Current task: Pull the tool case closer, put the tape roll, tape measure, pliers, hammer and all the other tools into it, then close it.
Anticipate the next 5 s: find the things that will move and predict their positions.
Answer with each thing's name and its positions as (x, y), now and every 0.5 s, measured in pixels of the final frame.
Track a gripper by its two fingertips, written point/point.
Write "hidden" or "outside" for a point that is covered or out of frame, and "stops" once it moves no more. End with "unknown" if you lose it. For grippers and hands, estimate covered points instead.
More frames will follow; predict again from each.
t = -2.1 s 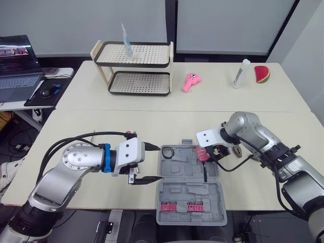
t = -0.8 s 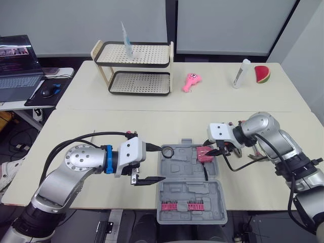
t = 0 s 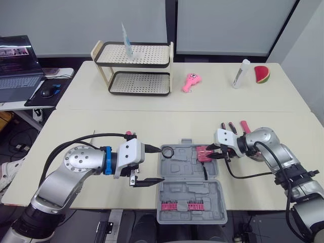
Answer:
pink and black pliers: (232, 140) (232, 140) (232, 140) (232, 140) (232, 140) (232, 140) (232, 140) (233, 136) (233, 132) (229, 133) (207, 150)
left gripper: (163, 151)/(165, 179) (161, 151)/(164, 179) (119, 134)/(132, 153) (71, 159)/(91, 164) (77, 166)/(97, 174) (106, 164)/(121, 180) (156, 152)/(161, 181) (156, 152)/(161, 181) (156, 152)/(161, 181) (154, 153)/(159, 182) (143, 160)/(146, 189)
right gripper: (206, 148)/(206, 156) (207, 149)/(208, 156) (223, 127)/(221, 135) (274, 151)/(264, 157) (275, 154)/(260, 162) (260, 151)/(244, 160) (244, 151)/(232, 154) (242, 146)/(233, 149) (241, 141)/(234, 143) (236, 140)/(231, 142) (217, 151)/(214, 155)

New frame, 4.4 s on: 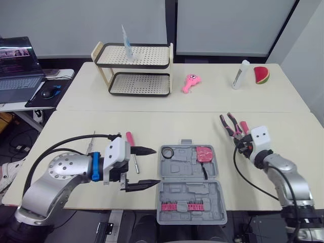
pink and black pliers: (233, 130) (212, 147) (190, 164) (182, 166) stops
left gripper: (156, 152)/(161, 181) (146, 159)/(149, 187) (135, 166)/(136, 194) (135, 164)/(136, 193) (135, 163)/(137, 192) (135, 162)/(138, 190) (136, 162)/(139, 190) (140, 173)/(142, 187) (146, 181)/(147, 184) (157, 178)/(157, 180) (164, 175)/(164, 177)
right gripper: (240, 137)/(234, 139) (221, 149)/(217, 152) (202, 160)/(200, 166) (193, 164)/(191, 168) (187, 160)/(188, 168) (178, 154)/(181, 164) (178, 161)/(179, 163) (207, 167)/(208, 169) (229, 174)/(229, 177) (221, 178)/(221, 180) (214, 176)/(214, 178)

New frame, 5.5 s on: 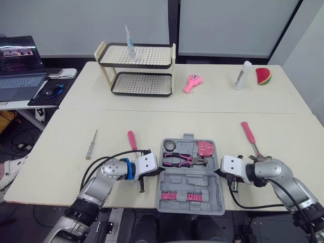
grey tool case: (190, 177) (192, 171) (192, 167) (192, 164) stops
pink tape measure: (206, 149) (206, 145) (206, 141) (206, 139) stops
black tape roll: (170, 145) (172, 141) (172, 139) stops
pink and black pliers: (184, 160) (186, 156) (186, 152) (186, 149) stops
left gripper: (165, 169)/(165, 170) (167, 163)/(167, 165) (168, 160)/(168, 161) (169, 157)/(169, 158) (169, 156)/(169, 158) (159, 154)/(159, 155) (136, 148)/(137, 149) (98, 155)/(106, 154) (39, 183)/(63, 177) (38, 181)/(62, 176) (44, 177)/(68, 174)
right gripper: (213, 171)/(213, 172) (214, 166)/(214, 167) (214, 162)/(214, 164) (214, 159)/(214, 161) (214, 159)/(214, 160) (221, 156)/(220, 158) (238, 151)/(237, 153) (257, 152)/(254, 155) (280, 161)/(272, 167) (262, 142)/(250, 158) (215, 131)/(213, 155)

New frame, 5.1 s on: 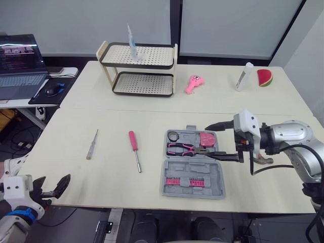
clear tester screwdriver: (90, 147) (90, 147) (90, 147) (91, 147) (122, 151) (174, 158) (185, 162) stops
left gripper: (46, 176)/(70, 174) (72, 154)/(90, 152) (86, 145)/(98, 143) (91, 145)/(96, 145) (123, 150)/(125, 151) (173, 158)/(174, 161) (184, 162)/(185, 165) (187, 164)/(188, 166) (191, 155)/(191, 166) (190, 157)/(190, 165) (188, 162)/(188, 164)
right gripper: (205, 129)/(205, 154) (198, 132)/(198, 158) (193, 132)/(194, 158) (194, 130)/(194, 156) (206, 137)/(204, 163) (222, 150)/(219, 174) (226, 153)/(222, 177) (226, 152)/(222, 176) stops

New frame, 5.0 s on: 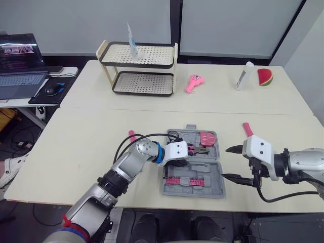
pink-handled hammer: (254, 144) (254, 144) (254, 144) (254, 144) (254, 144) (254, 144) (254, 144) (254, 144) (245, 147) (230, 152) (215, 157)
left gripper: (188, 162)/(188, 164) (183, 152)/(183, 154) (139, 140)/(141, 142) (89, 151)/(96, 155) (90, 163)/(105, 173) (107, 163)/(121, 179) (134, 156)/(142, 179) (160, 150)/(163, 178) (163, 151)/(164, 182) (151, 158)/(151, 189) (139, 165)/(138, 196)
right gripper: (225, 151)/(221, 175) (226, 145)/(221, 169) (255, 138)/(242, 157) (294, 143)/(272, 156) (292, 149)/(272, 161) (285, 150)/(268, 160) (273, 149)/(261, 156) (261, 147)/(254, 152) (249, 149)/(245, 153) (236, 153)/(234, 157) (224, 157)/(222, 160)

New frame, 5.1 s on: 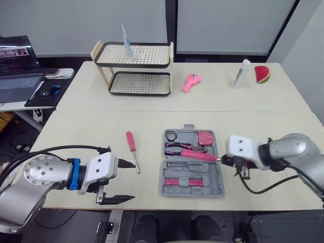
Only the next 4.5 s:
pink-handled hammer: (212, 158) (198, 169) (191, 173) stops
left gripper: (136, 167)/(135, 197) (135, 169)/(134, 199) (134, 170)/(133, 200) (134, 171)/(133, 201) (134, 172)/(133, 202) (135, 172)/(134, 202) (135, 171)/(134, 201) (126, 159)/(133, 184) (73, 165)/(93, 170) (52, 176)/(77, 171)
right gripper: (222, 157)/(220, 161) (206, 167)/(205, 171) (199, 171)/(197, 175) (197, 170)/(196, 174) (192, 165)/(192, 171) (182, 168)/(182, 170) (186, 171)/(186, 173) (184, 160)/(184, 163) (241, 161)/(238, 163) (265, 164)/(259, 168)

